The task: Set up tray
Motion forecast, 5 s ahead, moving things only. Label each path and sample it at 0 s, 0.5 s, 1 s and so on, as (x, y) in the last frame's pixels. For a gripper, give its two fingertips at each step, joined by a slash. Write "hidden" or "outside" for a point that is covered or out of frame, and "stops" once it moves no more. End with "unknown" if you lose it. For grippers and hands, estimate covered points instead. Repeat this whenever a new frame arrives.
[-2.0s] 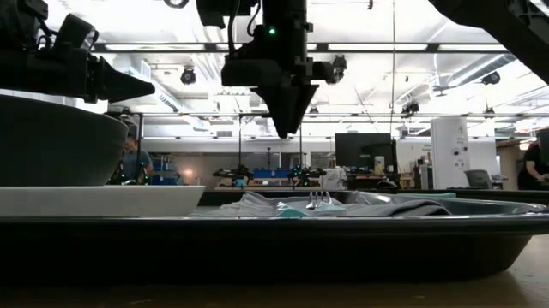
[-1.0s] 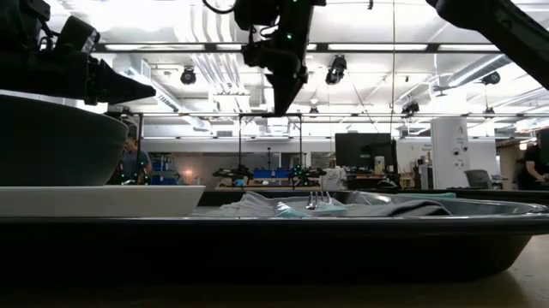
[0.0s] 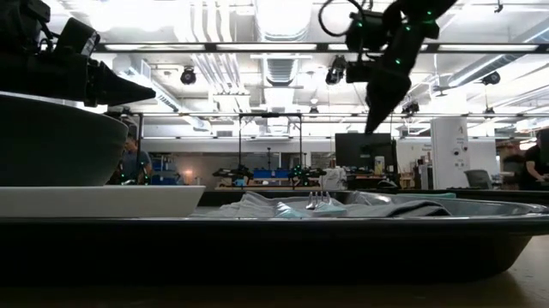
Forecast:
spoon with teal handle: (413, 198) (413, 198) (413, 198) (413, 198) (413, 198) (413, 198) (413, 198) (409, 187) (403, 174) (399, 162) (401, 153)
robot's right gripper: (365, 136)/(365, 137) (390, 159)/(389, 160) (409, 170)/(409, 170) (412, 191)/(413, 191) (404, 202)/(406, 203) (408, 204)/(409, 204) (406, 203)/(406, 203) (400, 194)/(401, 194) (383, 176)/(386, 177) (388, 169)/(392, 170) (387, 163)/(392, 164)

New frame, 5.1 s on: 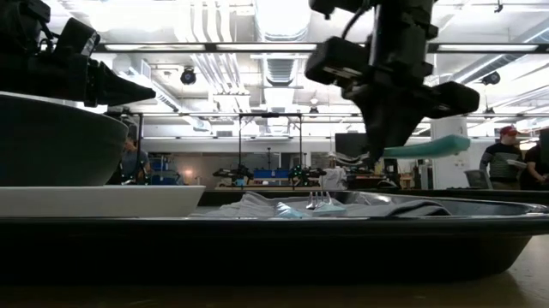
spoon with teal handle: (401, 151) (339, 151) (277, 151) (294, 172) (330, 197) (343, 207) (340, 207) stops
knife with teal handle: (291, 211) (291, 211) (291, 211) (291, 211) (291, 211) (281, 211) (266, 211) (255, 211) stops
robot's right gripper: (379, 163)/(385, 165) (307, 170)/(315, 172) (262, 176)/(272, 177) (279, 175)/(288, 175) (291, 210)/(300, 210) (315, 221)/(324, 220) (297, 221)/(323, 220) (275, 194)/(322, 193) (203, 151)/(252, 162) (185, 142)/(217, 147) (147, 121)/(171, 121)

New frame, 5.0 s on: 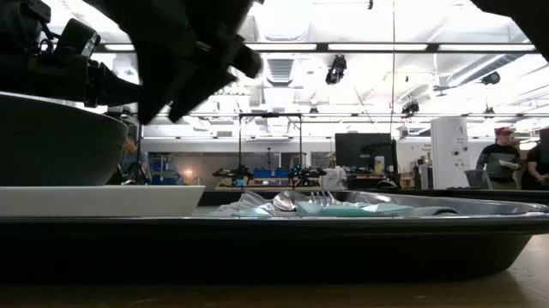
robot's right gripper: (147, 121)/(171, 121) (145, 135)/(159, 135) (173, 158)/(179, 159) (271, 86)/(267, 96) (370, 75)/(357, 82) (418, 68)/(402, 73) (454, 69)/(435, 72) (479, 49)/(458, 52) (464, 68)/(447, 69) (444, 98)/(432, 95) (444, 98)/(432, 95)

